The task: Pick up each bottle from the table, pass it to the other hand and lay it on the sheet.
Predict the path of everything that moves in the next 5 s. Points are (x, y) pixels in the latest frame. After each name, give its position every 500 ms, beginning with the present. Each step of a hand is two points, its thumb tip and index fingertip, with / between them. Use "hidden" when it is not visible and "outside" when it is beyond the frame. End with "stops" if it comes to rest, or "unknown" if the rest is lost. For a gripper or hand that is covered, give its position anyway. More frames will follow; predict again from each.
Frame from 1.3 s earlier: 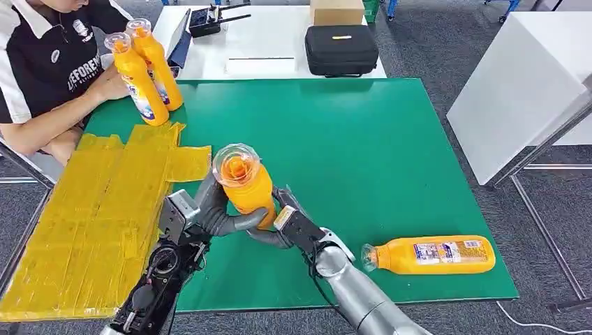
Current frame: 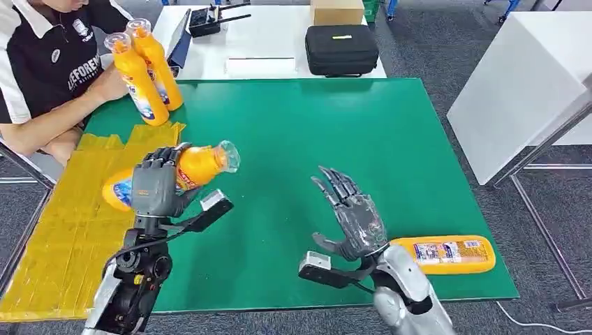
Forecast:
orange detergent bottle: (167, 177) (147, 200) (139, 206) (151, 197) stops
orange detergent bottle: (432, 255) (432, 255) (432, 255) (432, 255) (432, 255) (432, 255) (421, 240) (413, 236) (400, 225) (377, 200) (356, 179)
orange detergent bottle: (140, 82) (140, 82) (140, 82) (140, 82) (140, 82) (140, 82) (140, 83) (154, 99) (194, 140) (193, 108) (192, 86)
left robot hand: (201, 188)/(183, 145) (186, 204)/(175, 169) (172, 213)/(163, 178) (179, 211)/(174, 174) (185, 209)/(180, 173) (189, 209)/(185, 172) (196, 209)/(190, 170) (210, 209)/(195, 167) (218, 207)/(198, 162) (231, 206)/(209, 151) (246, 207)/(226, 142)
right robot hand: (314, 236)/(312, 178) (363, 237)/(366, 180) (387, 245)/(393, 192) (410, 264)/(409, 217) (465, 254)/(466, 204) (460, 250)/(467, 205) (436, 255)/(444, 215) (425, 249)/(436, 211) (411, 243)/(427, 209) (383, 226)/(403, 191) (355, 211)/(381, 176)
person's right hand: (117, 67)/(138, 81) (117, 67)/(138, 81) (117, 67)/(138, 81) (117, 67)/(138, 81) (117, 67)/(138, 81) (117, 67)/(138, 81) (118, 69)/(136, 82) (132, 88)/(139, 99) (186, 127)/(189, 148) (184, 115)/(200, 127) (176, 122)/(194, 129)

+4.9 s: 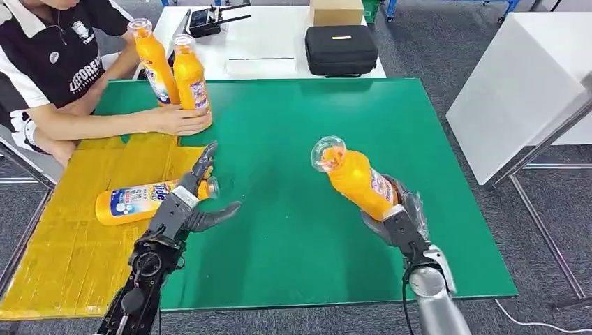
orange detergent bottle: (154, 200) (154, 200) (141, 176) (127, 150) (116, 114) (106, 77) (122, 78) (127, 78) stops
orange detergent bottle: (360, 181) (345, 172) (300, 176) (254, 182) (239, 179) (226, 176) (205, 160) (167, 167) (156, 183) (160, 193) (159, 189)
left robot hand: (240, 205)/(216, 143) (262, 215)/(251, 140) (270, 216)/(259, 137) (276, 216)/(264, 133) (267, 210)/(246, 147) (257, 204)/(227, 162) (232, 179)/(188, 145) (194, 181)/(173, 147) (179, 196)/(173, 161) (179, 208)/(178, 172) (179, 205)/(175, 165)
right robot hand: (362, 214)/(386, 178) (336, 203)/(367, 171) (296, 216)/(324, 176) (255, 230)/(280, 182) (245, 228)/(267, 181) (237, 225)/(257, 180) (264, 218)/(288, 152) (321, 208)/(361, 151) (343, 210)/(388, 156) (340, 217)/(384, 162) (338, 217)/(383, 163)
person's right hand: (183, 105)/(208, 111) (155, 166)/(153, 180) (136, 150)/(136, 174) (118, 127)/(121, 164) (107, 106)/(126, 131) (98, 85)/(132, 97) (109, 86)/(143, 98) (115, 97)/(142, 111) (114, 92)/(129, 104) (110, 80)/(119, 91) (113, 76)/(129, 90)

